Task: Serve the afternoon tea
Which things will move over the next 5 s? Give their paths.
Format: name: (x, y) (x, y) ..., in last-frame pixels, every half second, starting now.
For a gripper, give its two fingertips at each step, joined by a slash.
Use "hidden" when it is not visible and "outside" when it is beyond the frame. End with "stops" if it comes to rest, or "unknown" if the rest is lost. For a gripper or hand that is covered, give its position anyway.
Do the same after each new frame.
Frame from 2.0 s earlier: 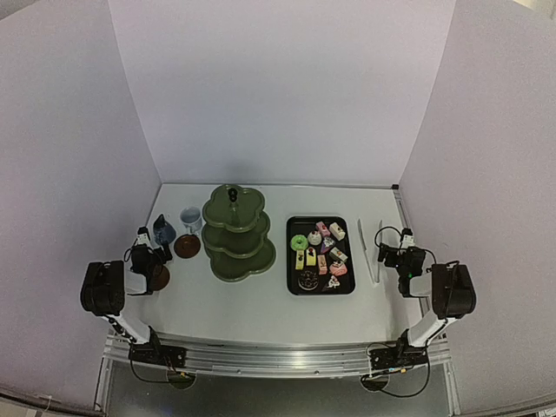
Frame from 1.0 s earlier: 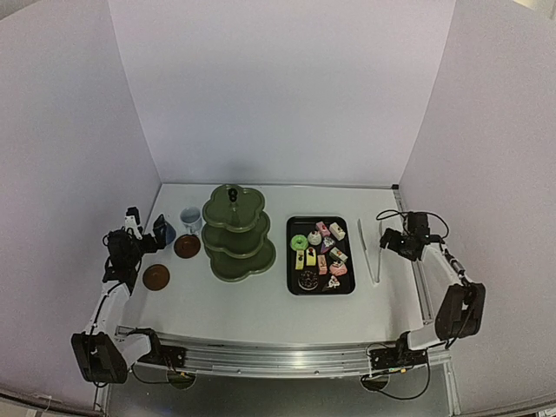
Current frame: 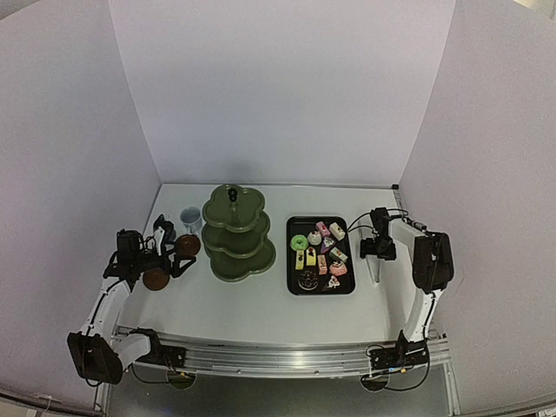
white-handled metal tongs: (371, 251) (371, 251) (372, 251) (374, 250) (380, 230) (376, 234) (373, 233) (353, 237) (333, 259) (325, 269) (320, 274)
left gripper: (180, 244)/(196, 258) (180, 244)/(198, 259) (180, 244)/(198, 259) (180, 244)/(198, 259) (180, 244)/(198, 260) (180, 244)/(198, 260) (180, 245)/(198, 261) (178, 248)/(197, 263) (176, 255)/(193, 272) stops
right gripper: (361, 257)/(383, 258) (362, 255)/(382, 255) (365, 258)/(381, 258) (368, 255)/(381, 255) (376, 236)/(388, 236) (371, 239)/(383, 235) (368, 238)/(380, 234) (350, 245)/(360, 238) (330, 268)/(341, 262) (320, 275)/(332, 271) (315, 278)/(327, 275)

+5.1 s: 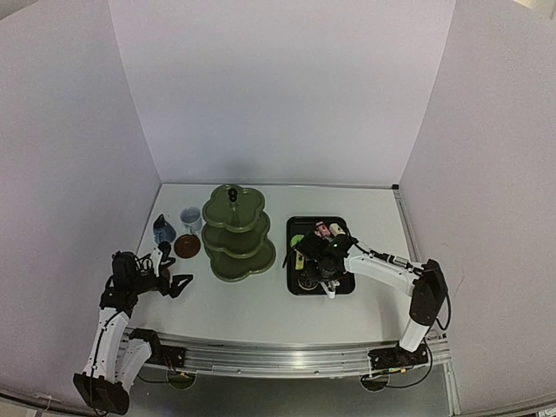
white-handled metal tongs: (319, 275) (319, 272) (315, 265) (310, 266) (305, 267) (299, 268) (287, 272) (285, 272) (284, 272) (292, 272) (312, 275)
yellow cake slice with dark topping: (311, 256) (308, 253) (299, 246) (292, 247) (284, 248) (277, 250) (266, 254) (264, 255) stops
right gripper: (314, 279)/(326, 275) (315, 278)/(326, 274) (313, 273)/(323, 268) (308, 274)/(318, 268) (304, 275)/(313, 268) (298, 276)/(306, 269) (285, 278)/(293, 271) (280, 277)/(290, 270) (280, 277)/(290, 269) (288, 278)/(298, 271) (307, 281)/(318, 276)

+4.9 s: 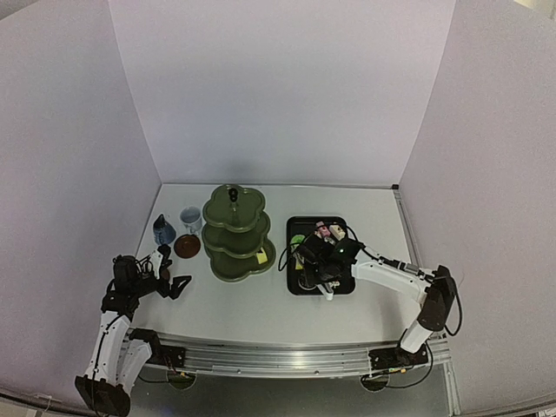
white-handled metal tongs: (312, 275) (309, 276) (308, 277) (306, 272) (306, 258) (304, 249) (295, 271) (269, 280) (261, 279) (260, 278) (279, 277)
yellow cake slice: (300, 260) (300, 260) hidden hidden hidden (280, 234) (270, 253) (240, 263) stops
left gripper: (173, 261)/(192, 277) (173, 261)/(192, 277) (171, 259)/(191, 274) (168, 257)/(190, 270) (163, 255)/(185, 263) (158, 253)/(182, 258) stops
right gripper: (308, 281)/(319, 275) (304, 282)/(316, 279) (303, 283)/(315, 280) (303, 278)/(314, 275) (304, 264)/(314, 259) (304, 256)/(312, 249) (293, 277)/(302, 270) (267, 286)/(275, 278) (258, 285)/(266, 277) (256, 283)/(265, 275) (275, 283)/(284, 276)

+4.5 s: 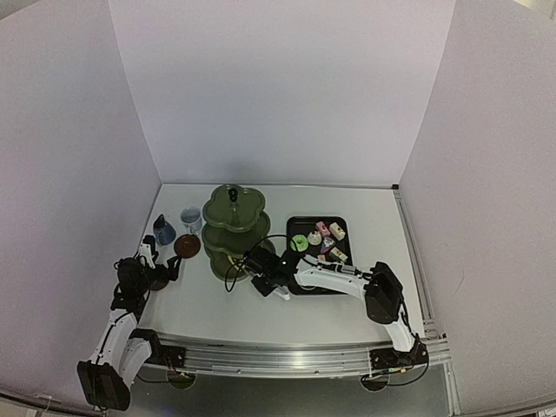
white-handled metal tongs: (259, 278) (278, 277) (296, 276) (314, 275) (333, 280) (331, 281) (322, 265) (275, 281) (243, 281) (237, 278) (236, 276)
salmon-pink layered cake slice: (322, 264) hidden hidden hidden (322, 264) hidden (304, 243) (246, 267) (218, 262) (217, 258) (218, 256)
right gripper: (255, 283)/(263, 275) (274, 283)/(283, 276) (292, 283)/(303, 276) (310, 282)/(321, 276) (328, 286)/(340, 283) (327, 286)/(338, 282) (319, 273)/(330, 268) (275, 288)/(283, 281) (240, 287)/(249, 281) (232, 283)/(242, 277) (231, 281)/(241, 275)

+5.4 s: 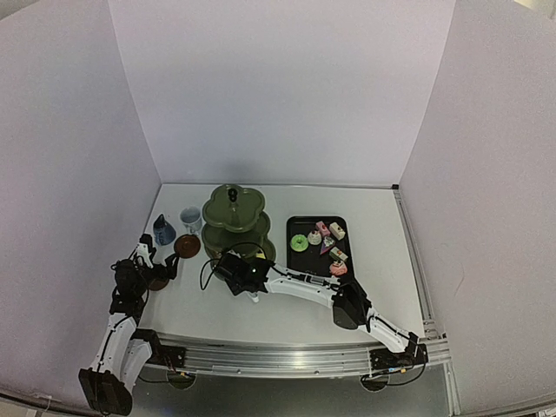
white-handled metal tongs: (236, 276) (240, 278) (244, 280) (285, 285) (323, 276) (341, 277) stops
right gripper: (231, 281)/(242, 275) (235, 284)/(246, 277) (238, 286)/(250, 279) (279, 291)/(291, 285) (318, 283)/(331, 278) (336, 283)/(348, 280) stops

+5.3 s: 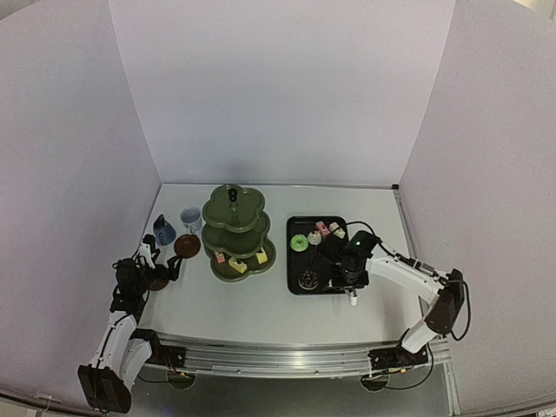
white-handled metal tongs: (344, 276) (343, 276) (343, 276) (344, 276) (343, 273) (343, 263) (339, 258) (336, 260) (334, 255) stops
right gripper: (339, 282)/(351, 279) (338, 283)/(350, 279) (339, 282)/(350, 278) (339, 282)/(350, 279) (338, 280)/(350, 277) (340, 272)/(352, 267) (337, 268)/(348, 264) (334, 269)/(346, 265) (334, 264)/(345, 260) stops

